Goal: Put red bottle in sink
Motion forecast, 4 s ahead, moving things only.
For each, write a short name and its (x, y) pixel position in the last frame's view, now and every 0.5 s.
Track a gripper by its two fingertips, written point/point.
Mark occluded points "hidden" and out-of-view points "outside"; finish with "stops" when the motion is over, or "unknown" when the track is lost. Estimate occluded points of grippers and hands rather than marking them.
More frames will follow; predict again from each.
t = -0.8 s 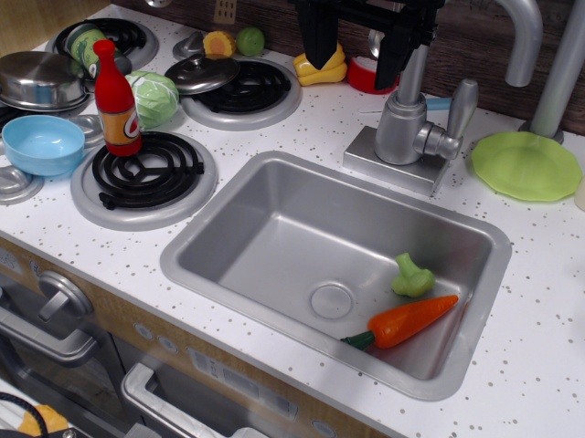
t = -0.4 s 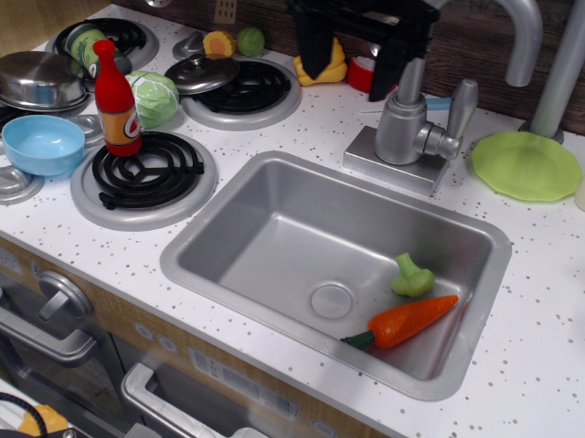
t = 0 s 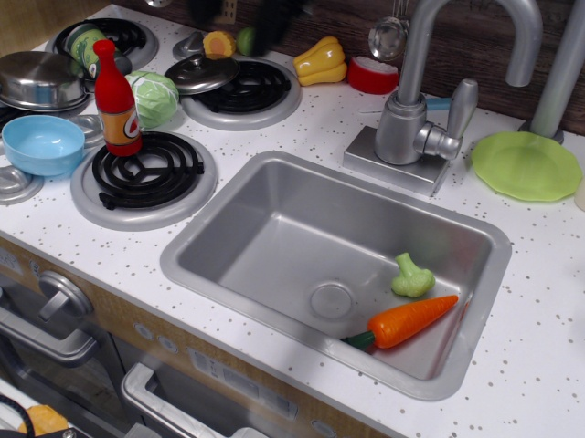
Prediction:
red bottle with orange label: (116, 103) (116, 103) (116, 103) (116, 103) (116, 103) (139, 103) (215, 137) (290, 170) (305, 195)
black robot gripper: (201, 26)/(258, 54) (115, 18)/(163, 48) (75, 26)/(116, 55) (82, 48)/(112, 72) (92, 66)/(107, 77) (114, 64)/(130, 75) (193, 98)/(211, 110) (271, 133)/(291, 145) (283, 163)/(303, 175)

